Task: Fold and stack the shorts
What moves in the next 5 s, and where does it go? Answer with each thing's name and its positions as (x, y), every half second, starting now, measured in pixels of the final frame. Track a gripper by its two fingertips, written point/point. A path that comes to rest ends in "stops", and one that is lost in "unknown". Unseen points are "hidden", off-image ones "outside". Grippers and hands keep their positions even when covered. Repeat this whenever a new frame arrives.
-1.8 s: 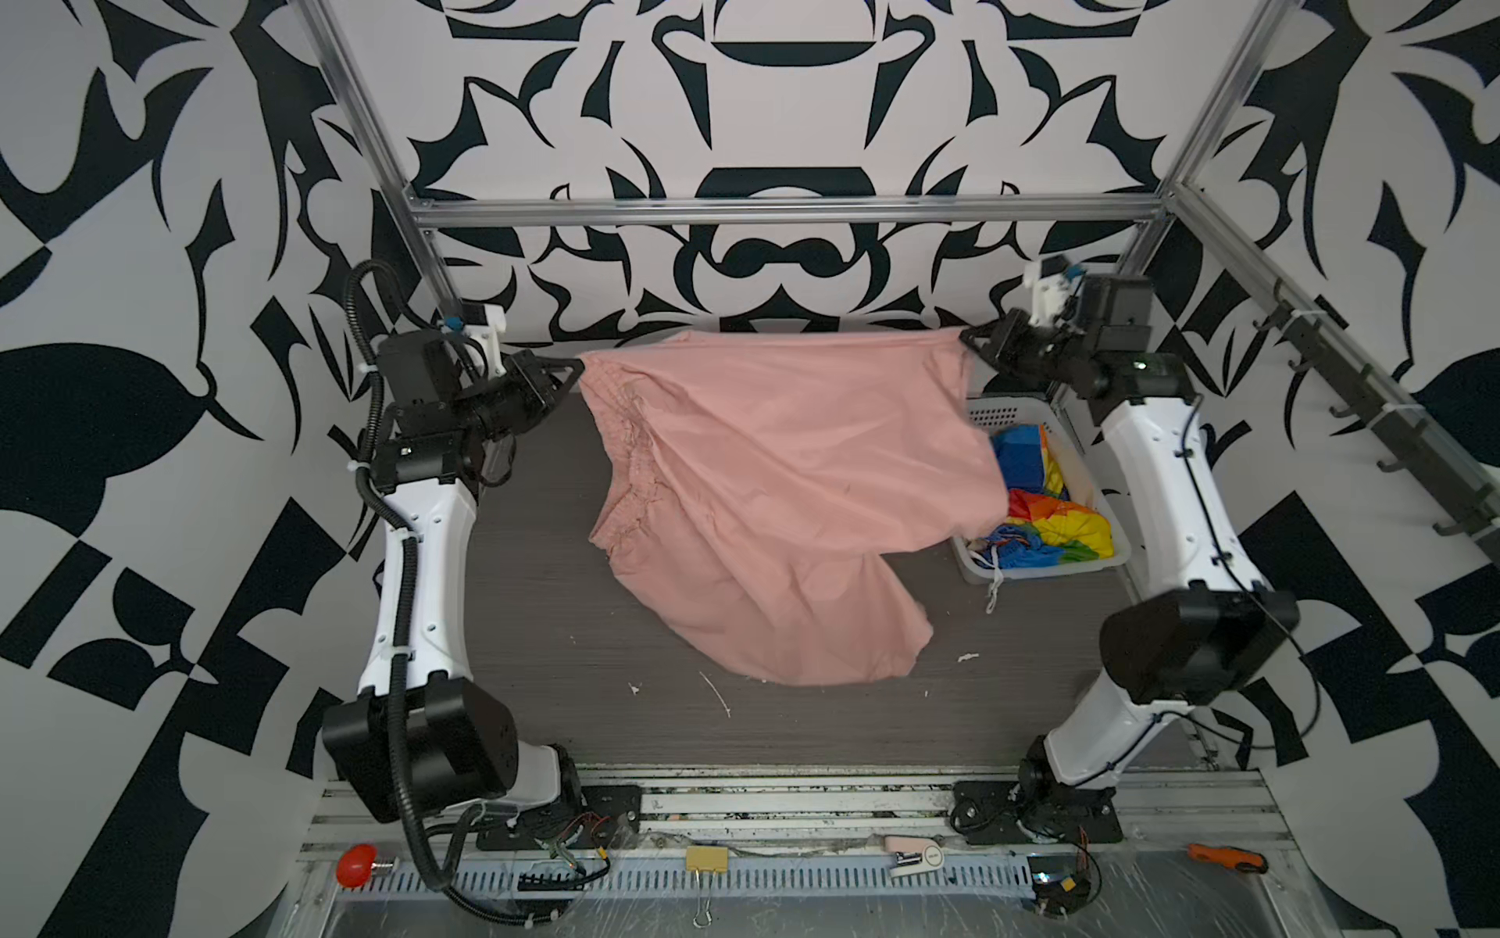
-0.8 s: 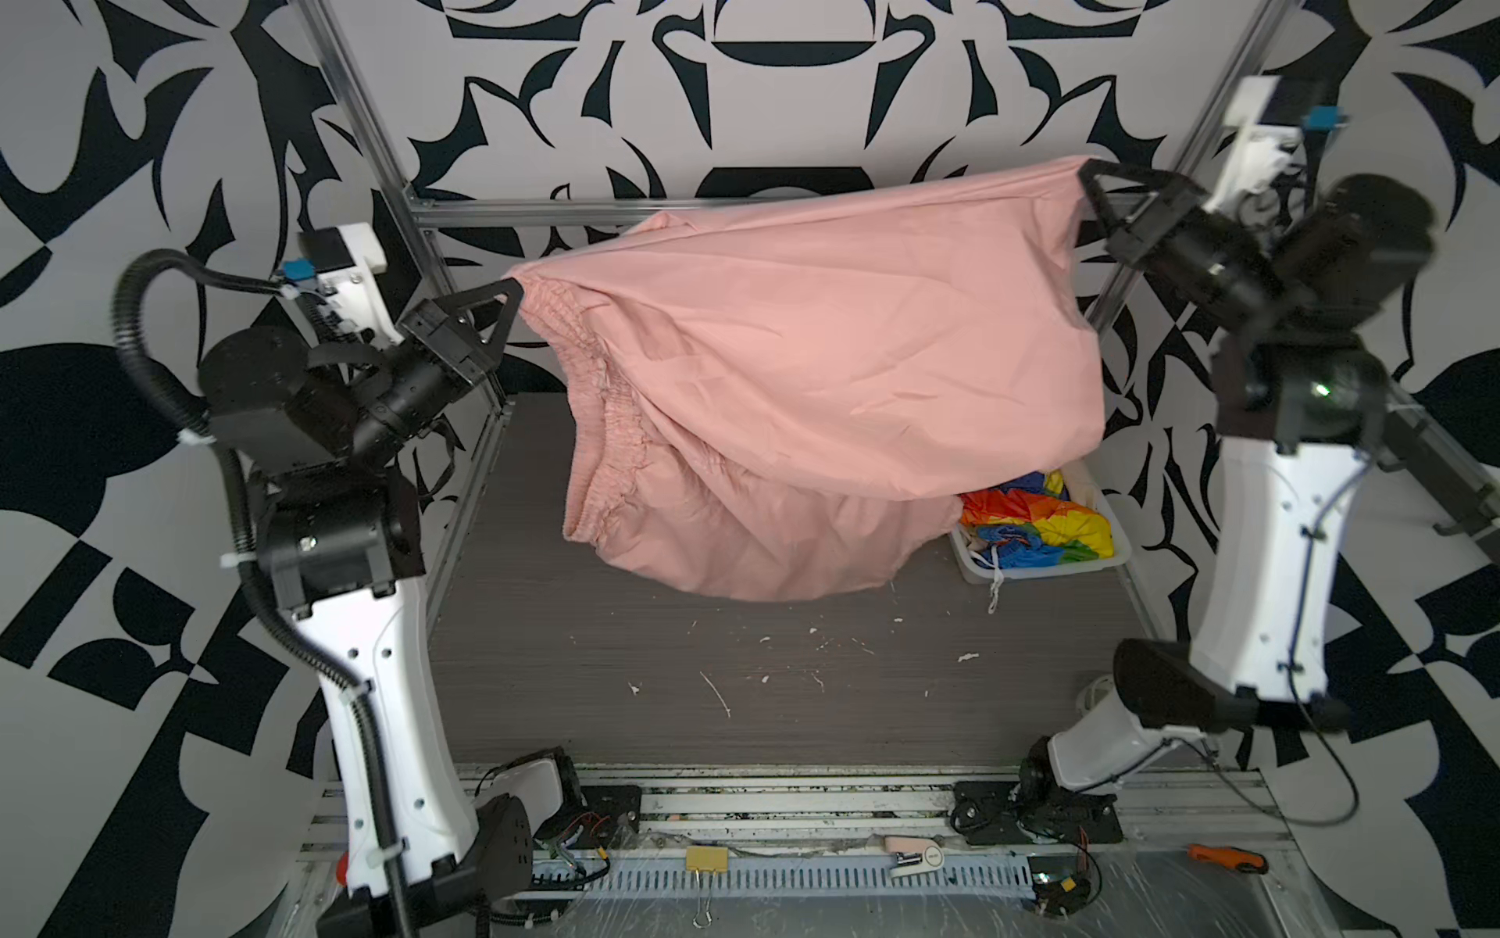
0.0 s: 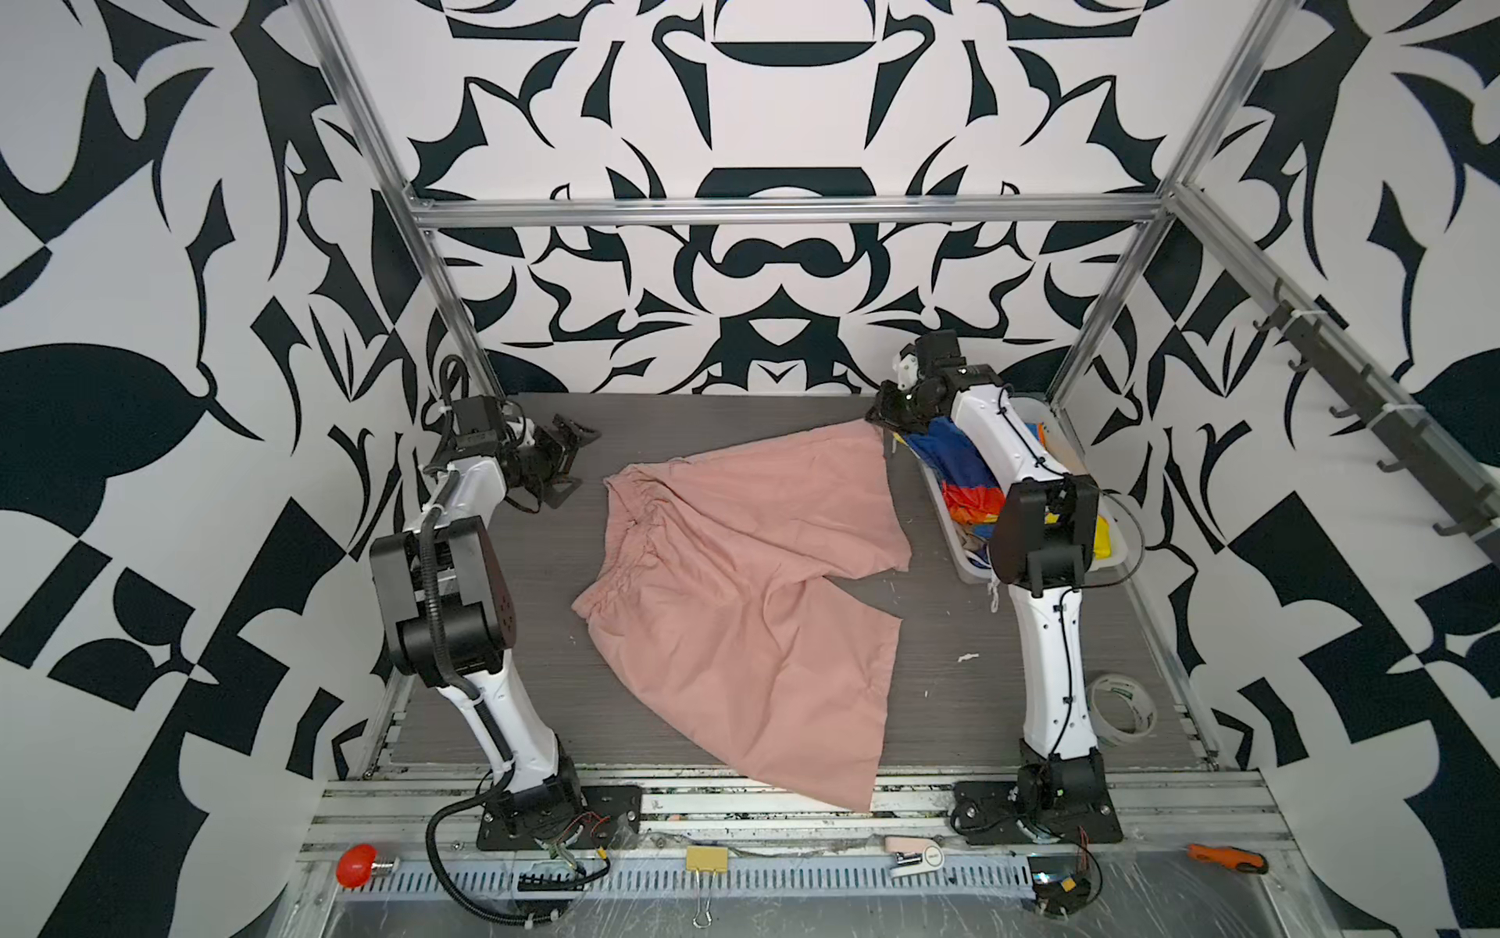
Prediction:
robot's left gripper: (582, 479)/(601, 435) (606, 550)/(636, 509) (614, 568)/(639, 542) (630, 542)/(651, 523) (642, 535)/(648, 530) (645, 534)/(647, 533) (599, 555)/(600, 554) (590, 555)/(599, 541) (607, 452)/(661, 437) (611, 505)/(655, 480) (622, 506)/(658, 474)
robot's right gripper: (867, 415)/(874, 418) (855, 383)/(882, 388) (810, 487)/(837, 490) (805, 492)/(830, 495) (805, 504)/(828, 507) (807, 506)/(829, 510) (816, 499)/(837, 505) (819, 493)/(843, 500) (831, 466)/(879, 474) (821, 469)/(866, 479) (822, 443)/(866, 452)

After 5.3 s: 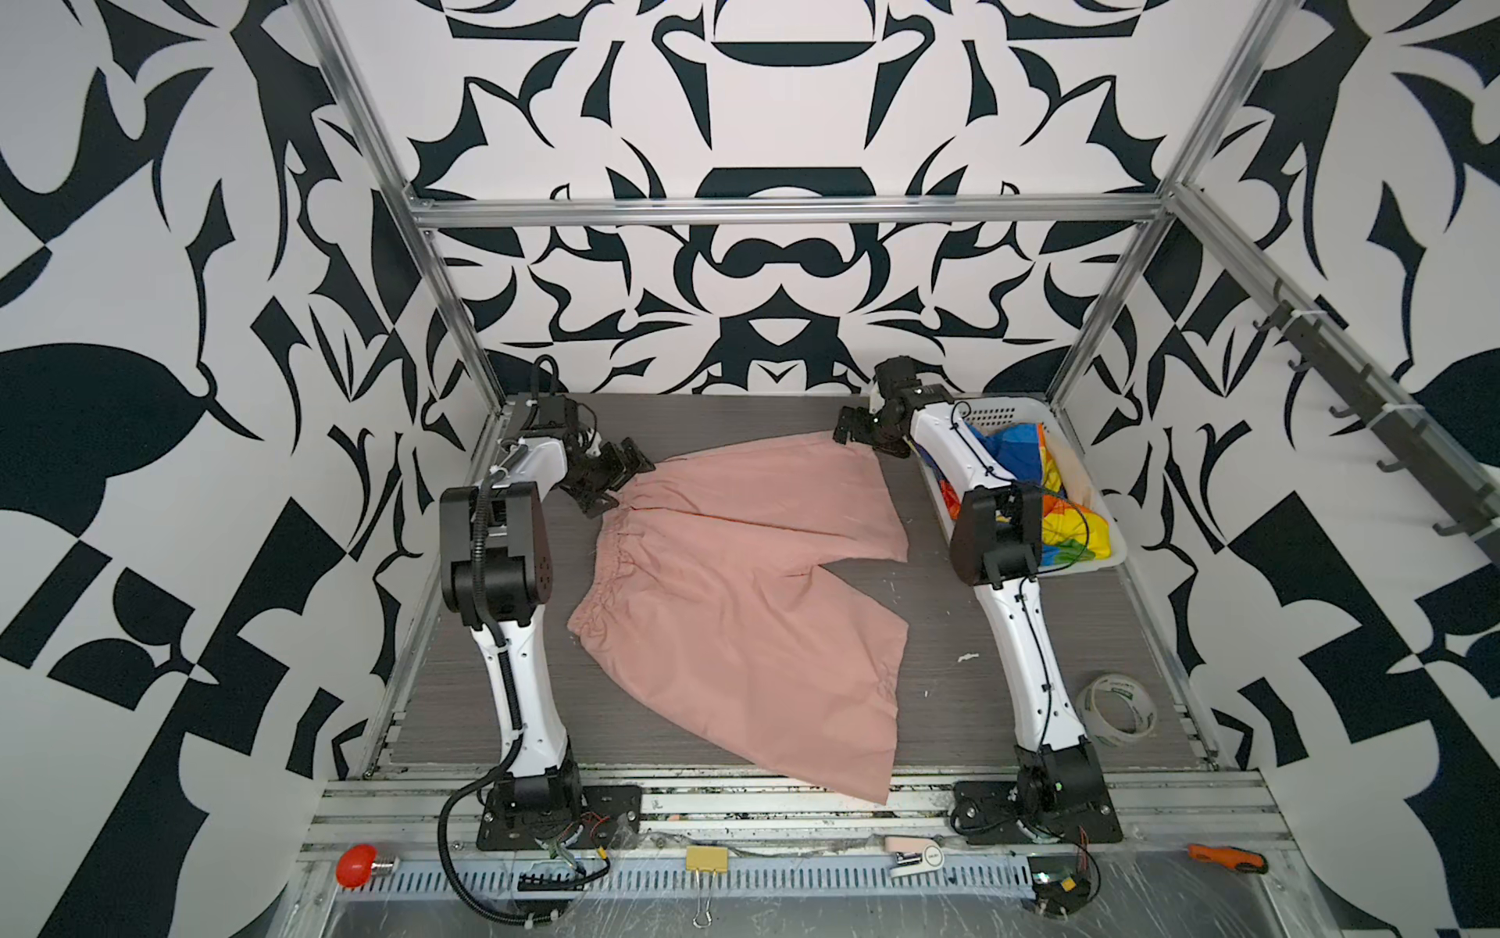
pink shorts: (759, 598) (754, 594) (752, 593) (752, 593) (752, 593) (752, 593) (751, 591) (743, 570) (736, 509) (718, 556) (728, 551)
robot's left gripper: (617, 501)/(652, 467) (587, 481)/(624, 448) (591, 491)/(627, 458) (590, 495)/(626, 462) (579, 490)/(608, 463) (595, 494)/(613, 478) (603, 488)/(604, 487) (596, 461)/(597, 460) (575, 411)/(575, 410) (538, 467)/(539, 466) (550, 541)/(550, 540)
robot's right gripper: (832, 435)/(876, 445) (830, 425)/(875, 436) (824, 419)/(864, 434) (833, 427)/(840, 430) (835, 430)/(836, 430) (834, 431)/(834, 431) (833, 425)/(834, 426) (840, 410)/(841, 410) (859, 345)/(860, 346) (843, 508)/(844, 508) (840, 589)/(841, 590)

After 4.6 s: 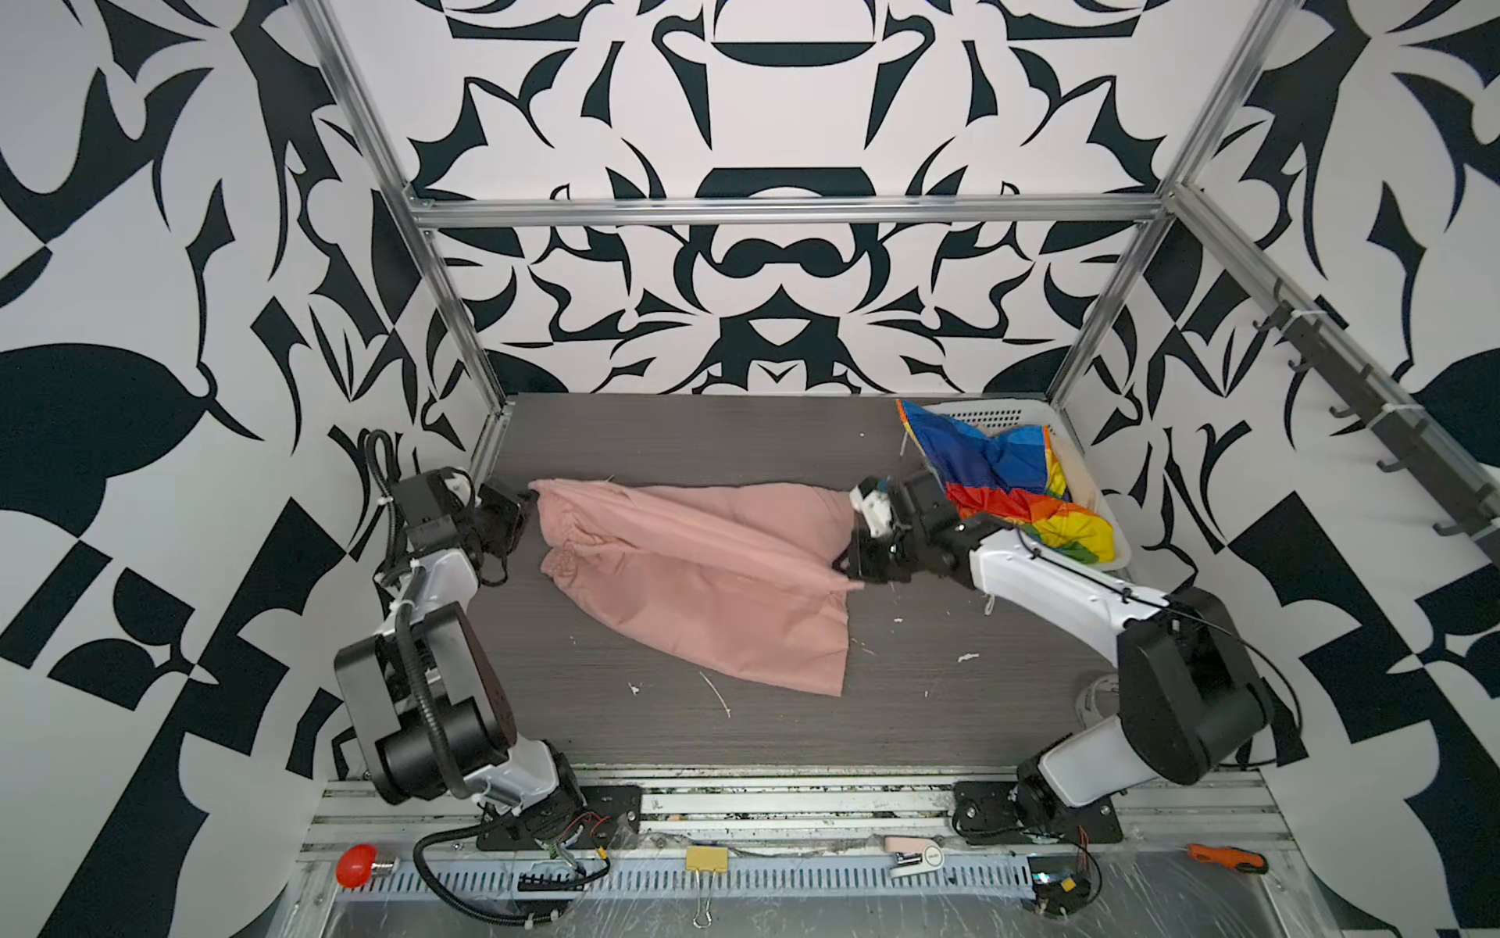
pink shorts: (715, 567) (732, 547) (740, 539) (743, 544) (745, 544) (745, 542) (748, 540) (735, 529) (723, 522) (733, 533) (741, 541)
robot's left gripper: (535, 494)/(536, 493) (559, 538)/(559, 537) (578, 477)/(585, 465) (550, 543)/(562, 493) (593, 552)/(582, 495) (612, 541)/(600, 483) (609, 544)/(599, 503) (600, 503)/(599, 501) (593, 412)/(593, 410) (585, 494)/(585, 492) (564, 519)/(568, 490)
robot's right gripper: (836, 564)/(837, 564) (845, 568)/(846, 568) (872, 491)/(873, 491) (855, 598)/(856, 598) (856, 591)/(857, 591) (853, 585)/(855, 586) (863, 582)/(864, 582) (871, 574)/(873, 574) (882, 431)/(883, 431) (848, 593)/(849, 593) (853, 599)/(861, 601)

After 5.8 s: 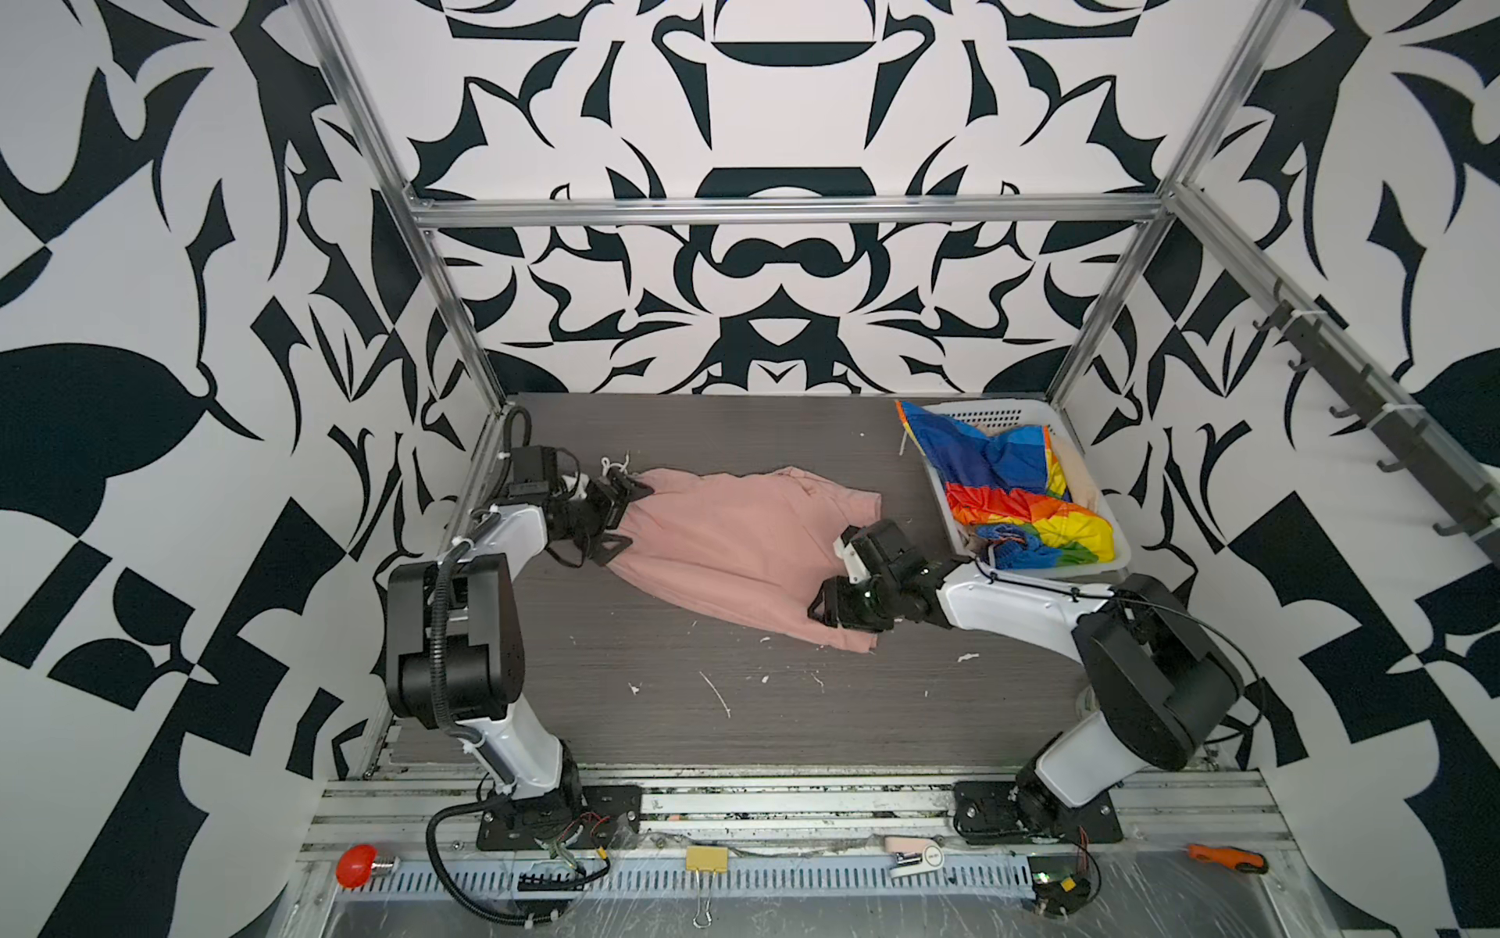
pink shorts: (750, 546) (746, 549) (752, 551) (743, 546) (730, 544) (729, 544) (731, 544) (735, 544) (744, 537) (772, 542) (785, 545)
robot's left gripper: (631, 538)/(652, 491) (608, 572)/(634, 525) (621, 539)/(649, 498) (607, 564)/(637, 522) (548, 501)/(594, 468) (556, 533)/(604, 507) (579, 534)/(615, 518) (603, 526)/(607, 525) (625, 471)/(630, 472) (731, 458)/(736, 459) (788, 504)/(793, 504)
robot's right gripper: (811, 611)/(837, 615) (831, 591)/(858, 597) (805, 501)/(849, 514) (811, 479)/(850, 494) (810, 479)/(853, 490) (818, 541)/(862, 550) (817, 549)/(859, 559) stops

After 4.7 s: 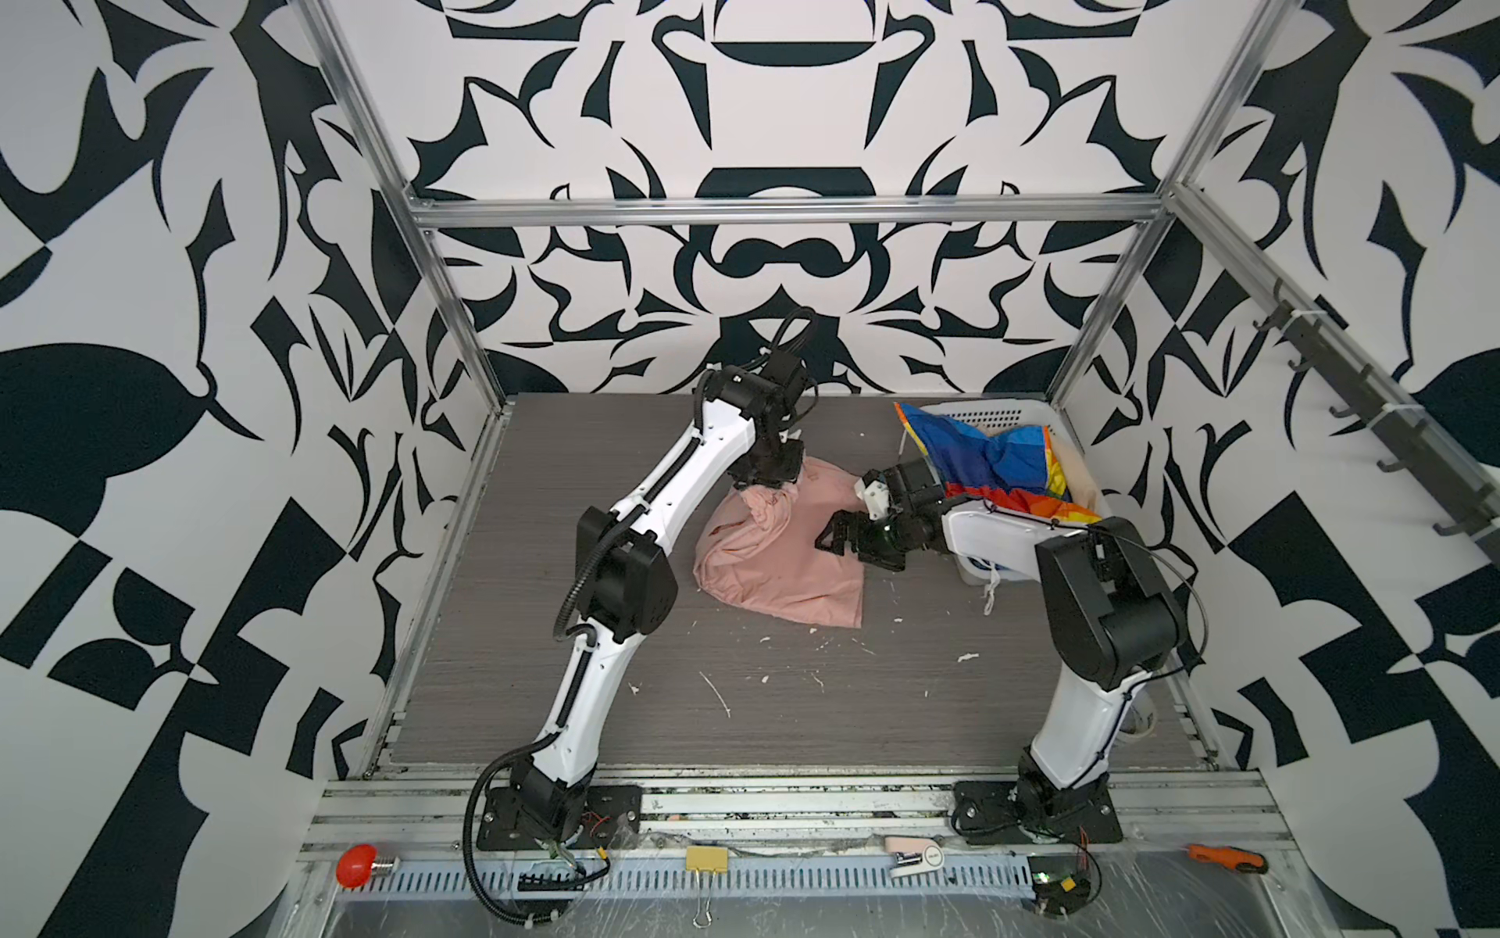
pink shorts: (787, 546) (782, 544) (776, 540) (776, 542) (785, 551) (785, 551) (785, 551) (785, 551) (790, 539) (788, 528) (768, 513)
robot's left gripper: (771, 483)/(776, 484) (791, 508)/(795, 508) (730, 465)/(735, 465) (759, 494)/(766, 496) (784, 480)/(837, 481) (730, 556)/(765, 523) (729, 562)/(759, 528) (756, 473)/(782, 438) (760, 500)/(784, 463) (749, 491)/(771, 455) (692, 463)/(724, 431)
robot's right gripper: (816, 545)/(857, 558) (814, 550)/(853, 563) (814, 549)/(853, 562) (813, 548)/(852, 562) (829, 538)/(869, 551) (778, 511)/(818, 524) (788, 541)/(829, 555) (790, 511)/(829, 521) (748, 547)/(784, 555) (786, 554)/(820, 561) (834, 552)/(876, 564)

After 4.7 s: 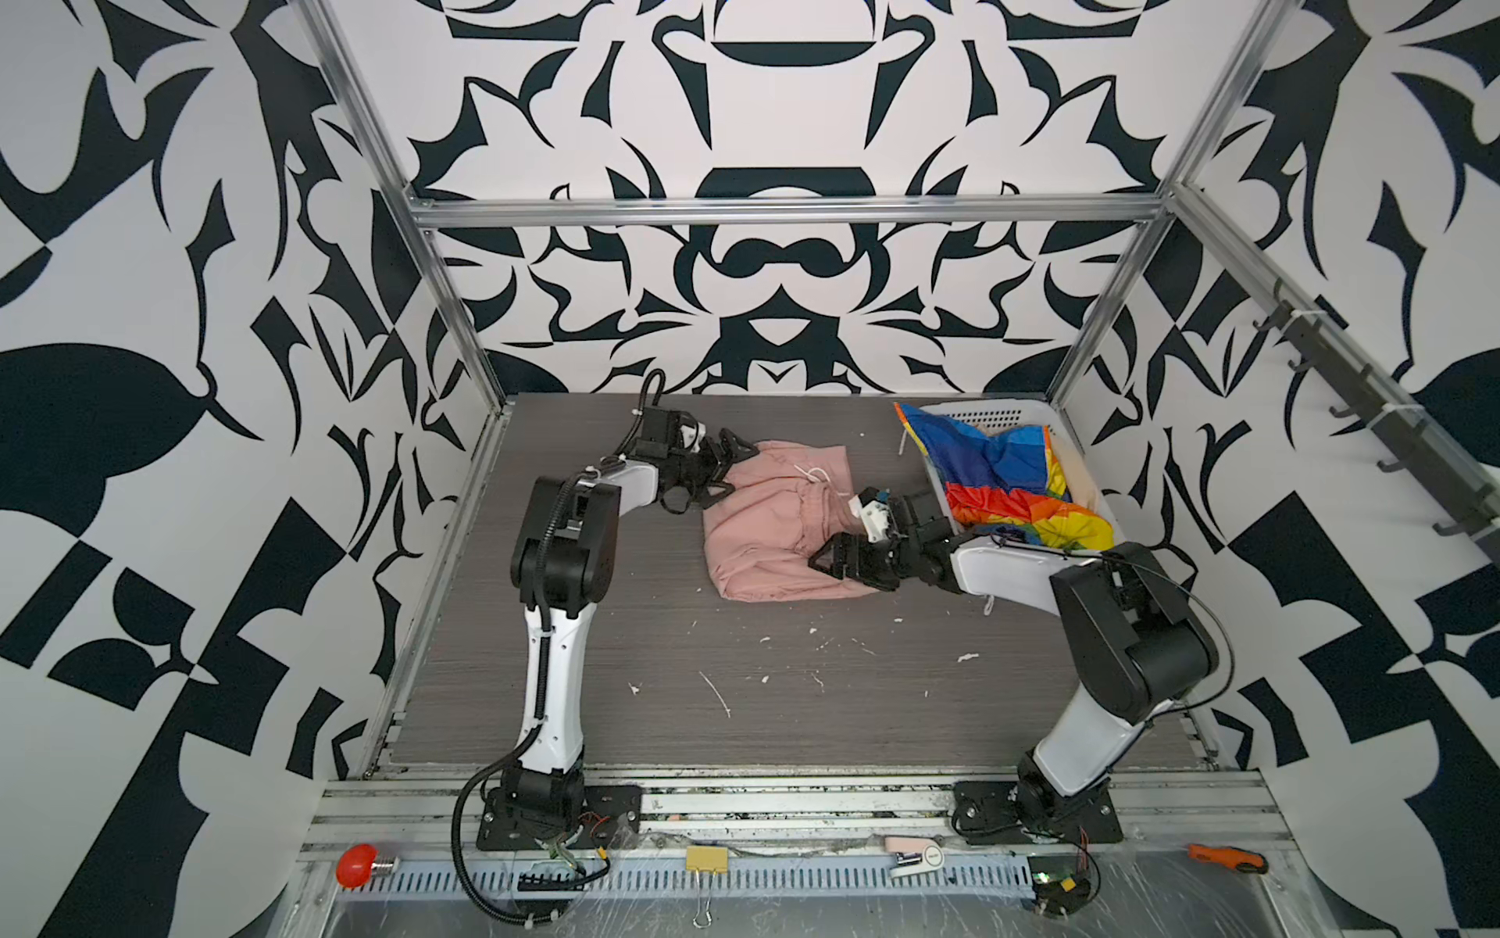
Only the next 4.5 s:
pink shorts: (785, 523) (757, 507) (759, 507) (745, 507) (630, 488) (595, 478) (577, 474) stops
robot's left gripper: (733, 486)/(756, 451) (681, 480)/(718, 451) (675, 542)/(712, 514) (665, 509)/(666, 509) (562, 465)/(563, 465) (518, 453)/(519, 453) (474, 434)/(525, 447) (651, 330)/(707, 358) (826, 421)/(877, 459) (827, 444)/(881, 476)
robot's right gripper: (811, 563)/(846, 572) (838, 542)/(880, 552) (841, 548)/(885, 558) (844, 541)/(888, 551) (844, 548)/(886, 559) (835, 541)/(879, 553) (876, 473)/(922, 491) (985, 476)/(1043, 502) (991, 524)/(1023, 534) (1010, 501)/(1013, 502)

